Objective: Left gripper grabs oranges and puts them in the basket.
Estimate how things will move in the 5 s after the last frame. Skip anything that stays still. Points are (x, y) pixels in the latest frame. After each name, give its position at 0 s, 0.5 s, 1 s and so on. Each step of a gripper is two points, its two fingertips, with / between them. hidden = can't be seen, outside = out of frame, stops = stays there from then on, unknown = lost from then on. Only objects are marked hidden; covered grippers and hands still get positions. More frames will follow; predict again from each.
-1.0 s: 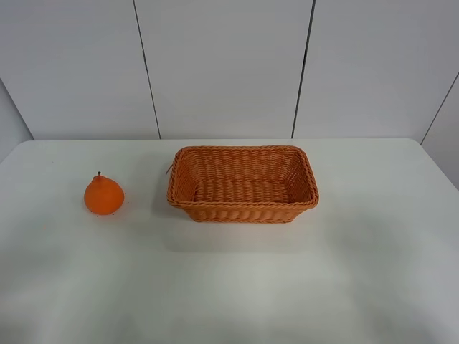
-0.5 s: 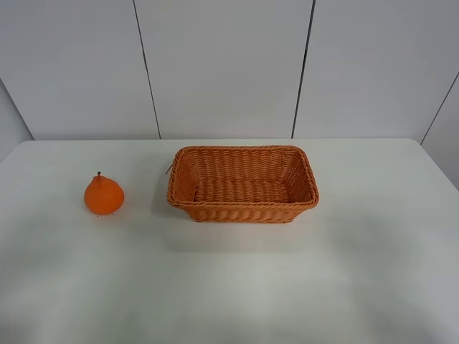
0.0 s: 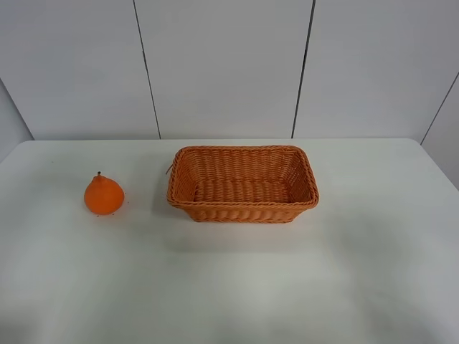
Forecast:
orange with pointed top: (104, 195) (104, 195) (104, 195) (99, 197) (88, 153) (124, 121) (203, 139) (231, 179) (223, 174) (214, 144) (215, 144)
black robot gripper: outside (41, 128)/(83, 128) (87, 186)/(119, 187) (89, 192)/(111, 198) (78, 144)/(97, 151) (112, 111)/(130, 119) (194, 130)/(209, 138) (224, 172)/(240, 180) (209, 168)/(239, 178) (199, 138)/(232, 146) (199, 138)/(232, 146)

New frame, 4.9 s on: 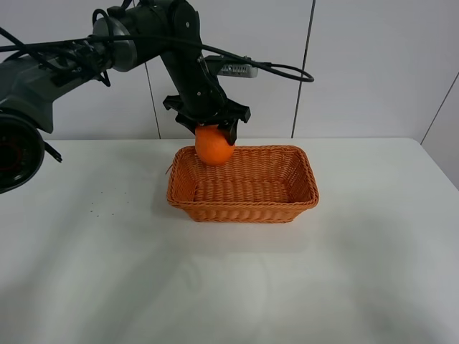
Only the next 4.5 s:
orange with pointed top: (214, 143) (215, 146) (218, 161) (223, 181) (224, 185) stops
black robot gripper: (199, 138)/(232, 145) (199, 139)/(232, 148) (184, 138)/(218, 145) (160, 134)/(193, 138) (115, 131)/(149, 130) (63, 138)/(102, 134) (10, 167)/(60, 161) outside outside outside

